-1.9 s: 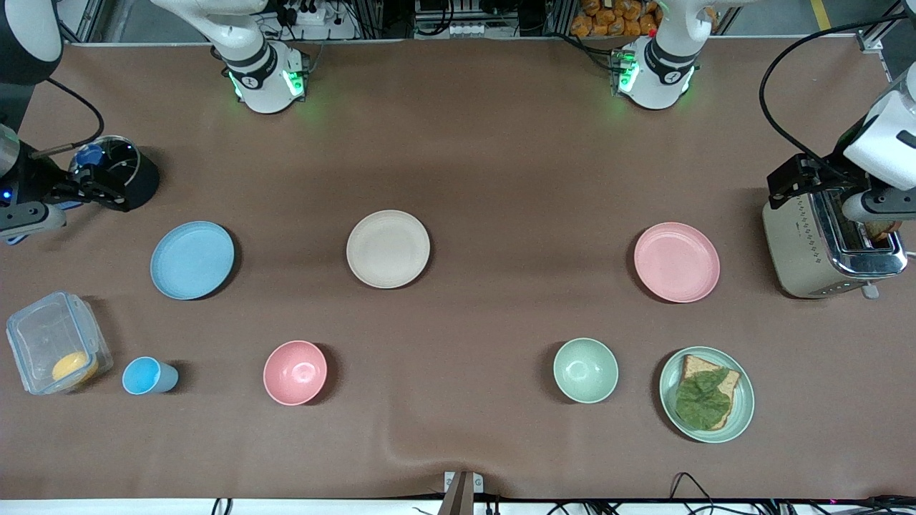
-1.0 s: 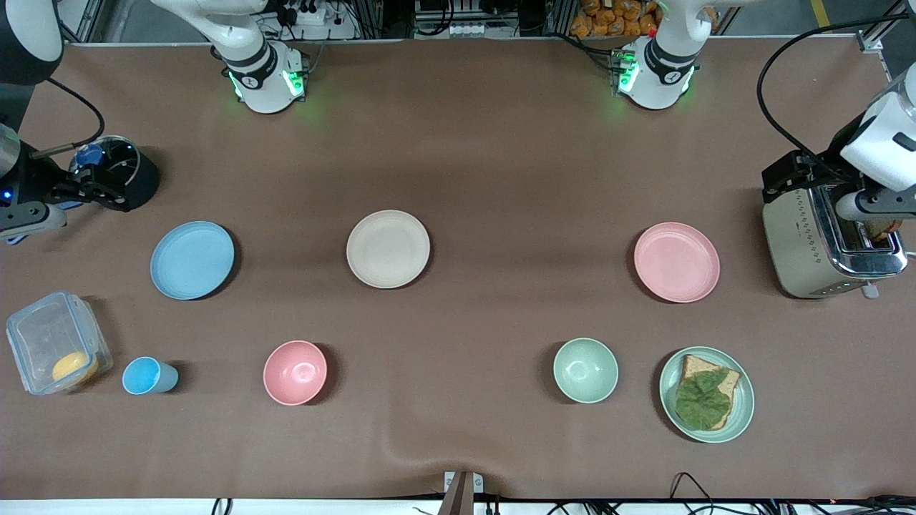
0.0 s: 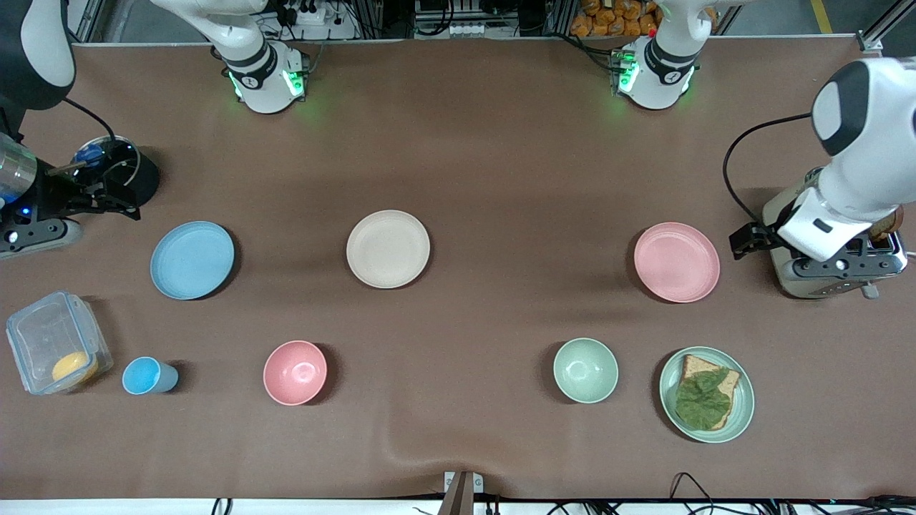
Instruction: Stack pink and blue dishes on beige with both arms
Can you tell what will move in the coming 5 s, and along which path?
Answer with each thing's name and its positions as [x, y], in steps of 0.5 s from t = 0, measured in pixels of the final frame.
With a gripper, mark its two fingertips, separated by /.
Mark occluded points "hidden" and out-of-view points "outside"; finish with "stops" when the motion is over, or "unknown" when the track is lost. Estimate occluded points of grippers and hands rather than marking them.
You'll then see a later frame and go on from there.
pink plate: [677, 262] [677, 262] [677, 262] [677, 262] [677, 262] [677, 262] [677, 262] [676, 269] [675, 274] [662, 270] [594, 257]
blue plate: [192, 260] [192, 260] [192, 260] [192, 260] [192, 260] [192, 260] [192, 260] [191, 261] [190, 268] [183, 273] [170, 270]
robot's left gripper: [739, 255]/[791, 253] [726, 266]/[775, 264] [720, 274]/[765, 273] [729, 273]/[772, 270] [721, 268]/[761, 265] [707, 266]/[741, 262] [705, 267]/[733, 263] [711, 268]/[722, 267] [713, 269]/[715, 268] [699, 269]/[701, 269] [667, 262]/[669, 262]
robot's right gripper: [83, 229]/[138, 215] [84, 230]/[138, 217] [88, 234]/[143, 220] [117, 249]/[167, 235] [179, 265]/[222, 256] [213, 271]/[253, 268] [215, 264]/[254, 262] [228, 262]/[243, 261] [231, 263]/[232, 263] [224, 267]/[226, 267] [209, 265]/[211, 265]

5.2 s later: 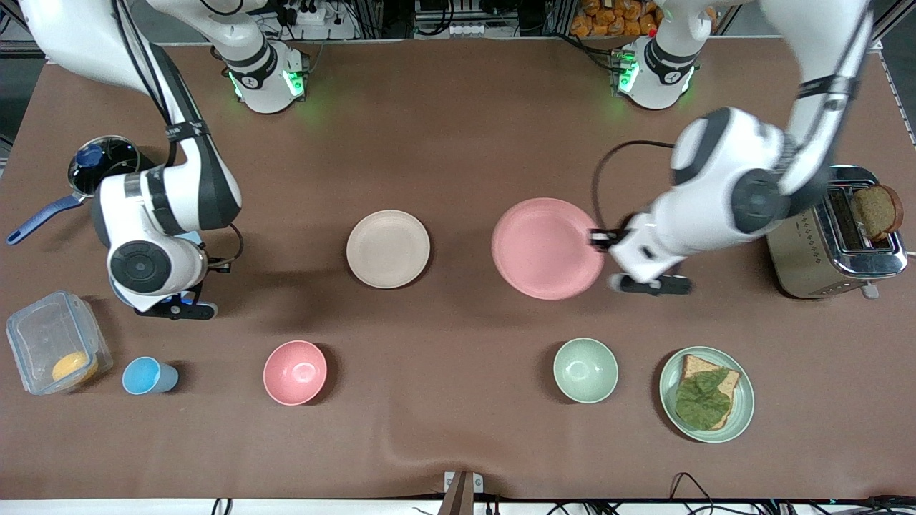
pink plate: [548, 249] [431, 243] [394, 246] stops
blue plate: [163, 266] [148, 264] [152, 262] [156, 260] [157, 260] [157, 260] [157, 260] [169, 256] [237, 240] [293, 236] [333, 239]
robot's left gripper: [596, 247]/[598, 248] [462, 238]/[464, 237] [437, 239]/[438, 239] [426, 240]/[428, 240] [424, 237]/[426, 237] [420, 232]/[422, 232] [425, 238]/[427, 237] [409, 245]/[435, 241] [502, 245]/[550, 232] [650, 205]/[710, 196] [743, 195]/[809, 194]
robot's right gripper: [203, 261]/[205, 261] [190, 261]/[191, 261] [198, 259]/[200, 260] [205, 257]/[207, 257] [206, 256]/[207, 256] [206, 256]/[208, 256] [206, 256]/[208, 256] [212, 255]/[214, 255] [276, 241]/[278, 242] [380, 222]/[382, 222] [428, 235]/[429, 235]

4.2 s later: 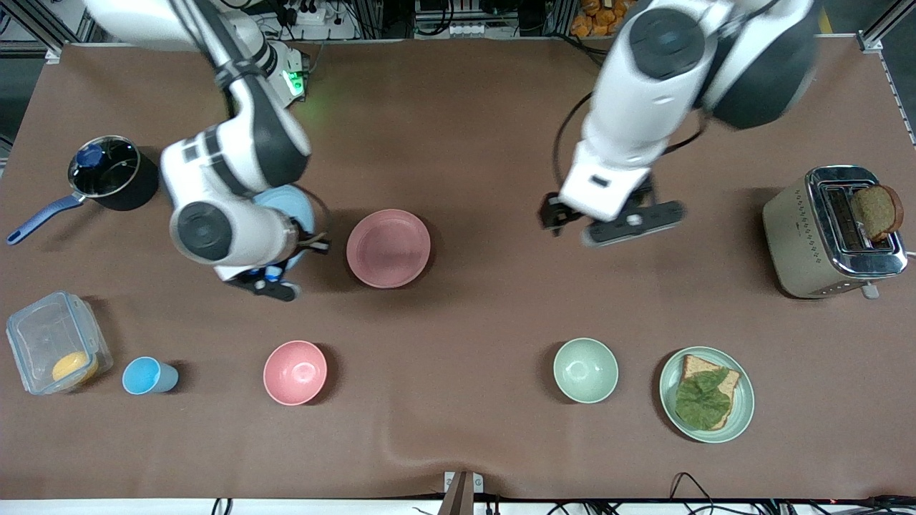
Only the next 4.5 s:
blue plate: [266, 233] [306, 237] [346, 241] [387, 245] stops
robot's left gripper: [555, 232]/[607, 218] [687, 196]/[749, 190] [756, 196]/[822, 195] [769, 196]/[834, 195] [761, 194]/[825, 193] [759, 193]/[823, 193] [759, 192]/[823, 191] [759, 185]/[822, 184] [766, 181]/[830, 179] [769, 181]/[833, 179]
robot's right gripper: [309, 238]/[311, 238] [403, 222]/[404, 223] [430, 239]/[431, 240] [423, 247]/[425, 248] [414, 249]/[425, 253] [397, 251]/[435, 265] [348, 253]/[393, 262] [199, 242]/[253, 240] [81, 201]/[139, 195] [92, 202]/[149, 194]

